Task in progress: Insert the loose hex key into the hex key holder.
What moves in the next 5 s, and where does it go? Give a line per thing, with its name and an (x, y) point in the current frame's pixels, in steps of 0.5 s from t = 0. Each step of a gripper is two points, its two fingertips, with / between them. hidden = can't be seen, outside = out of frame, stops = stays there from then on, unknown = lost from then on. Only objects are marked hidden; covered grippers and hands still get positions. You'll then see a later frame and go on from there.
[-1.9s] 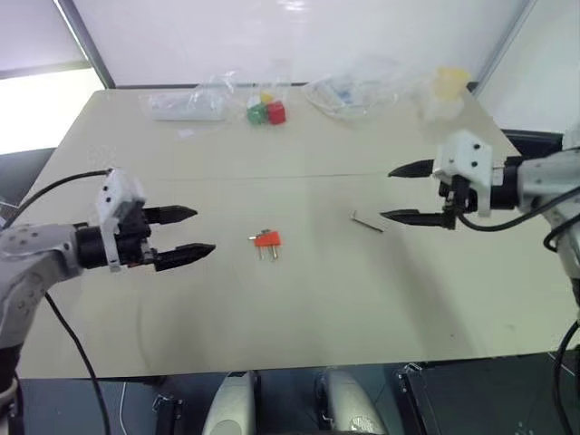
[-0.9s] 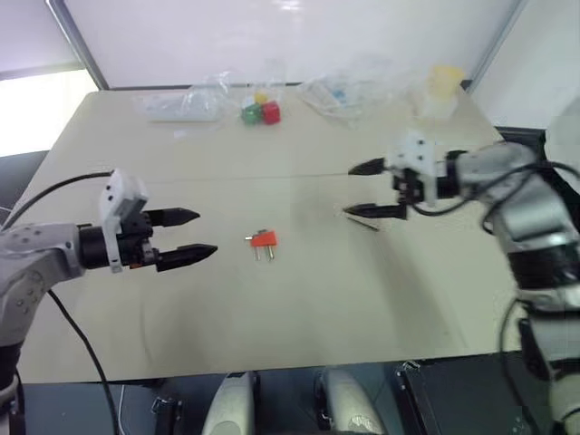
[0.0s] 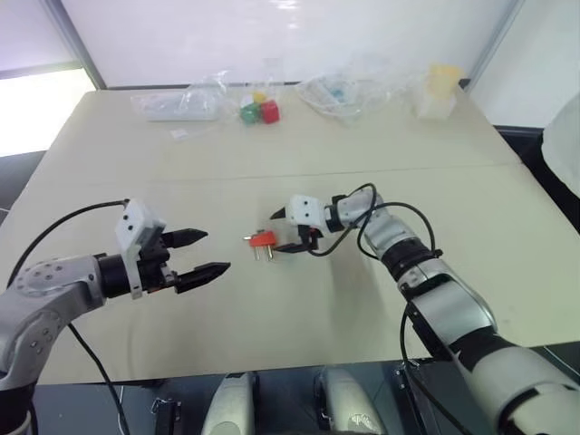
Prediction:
orange hex key holder with keys: (261, 241) (258, 242) (256, 237) (264, 203) (269, 190) (269, 190) (268, 197) (271, 197) (273, 197) (268, 201) (266, 201)
left gripper: (208, 234)/(230, 264) (208, 236)/(231, 267) (203, 236)/(227, 267) (204, 208)/(229, 232) (230, 187)/(250, 214) (253, 174)/(268, 207) (257, 176)/(270, 207) (262, 188)/(269, 199) (264, 190)/(271, 197) (269, 188)/(276, 205) (268, 192)/(276, 203)
right gripper: (270, 218)/(272, 249) (265, 221)/(265, 251) (262, 225)/(262, 242) (270, 194)/(273, 209) (278, 180)/(279, 194) (281, 180)/(280, 194) (279, 187)/(278, 201) (280, 186)/(280, 201) (281, 185)/(281, 200) (277, 190)/(278, 205) (275, 190)/(276, 206)

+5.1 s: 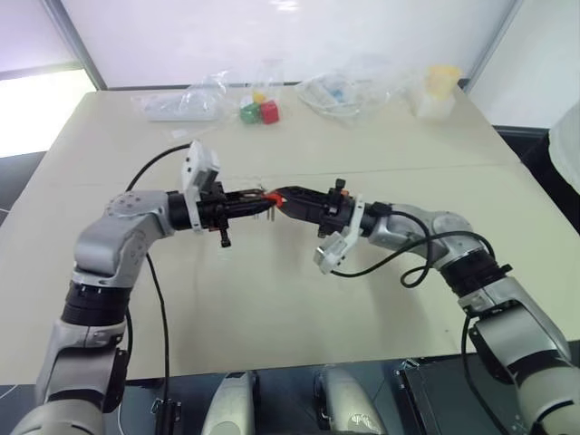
orange hex key holder with keys: (266, 201) (266, 200) (266, 199) (264, 200) (265, 202) (265, 203) (266, 201) (269, 198) (268, 187) (270, 180) (269, 168)
metal hex key: hidden hidden hidden (359, 220) (364, 221) (364, 222) (350, 196) (315, 130) (306, 117) (282, 120) (275, 129)
left gripper: (267, 193)/(275, 202) (267, 192)/(276, 200) (267, 192)/(275, 200) (265, 193)/(273, 201) (265, 195)/(274, 203) (265, 196)/(274, 204) (266, 195)/(275, 203) (269, 193)/(278, 200) (269, 181)/(278, 188) (271, 176)/(279, 182) (269, 163)/(278, 169)
right gripper: (275, 190)/(275, 206) (276, 187)/(277, 206) (294, 179)/(289, 212) (351, 170)/(329, 201) (354, 198)/(340, 234) (355, 210)/(346, 233) (342, 192)/(339, 197) (312, 125)/(309, 130) (306, 101)/(302, 106) (282, 105)/(277, 111) (274, 113)/(269, 119)

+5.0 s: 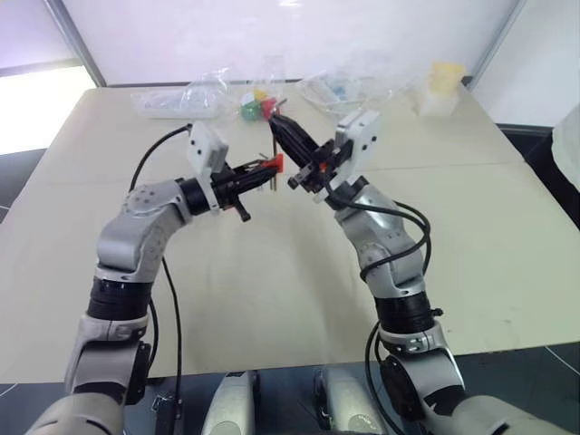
orange hex key holder with keys: (269, 168) (269, 167) (269, 167) (269, 167) (271, 165) (272, 164) (266, 158) (263, 197) (247, 233) (239, 247) (237, 248)
metal hex key: (275, 129) (281, 126) (283, 121) (275, 126) (279, 124) (279, 124) (275, 160) (272, 196) (256, 230) (247, 241) (246, 243)
left gripper: (269, 163)/(278, 169) (269, 162)/(278, 169) (269, 162)/(278, 169) (269, 161)/(278, 168) (271, 160)/(280, 166) (271, 159)/(280, 165) (264, 151)/(273, 158) (263, 190)/(270, 195) (249, 229)/(259, 230) (227, 240)/(244, 240) (198, 237)/(221, 238)
right gripper: (274, 113)/(269, 119) (279, 111)/(275, 117) (281, 106)/(276, 111) (273, 111)/(268, 117) (276, 110)/(271, 115) (276, 110)/(272, 115) (289, 120)/(253, 145) (317, 145)/(284, 170) (314, 147)/(281, 171) (312, 150)/(278, 174) (310, 151)/(276, 175)

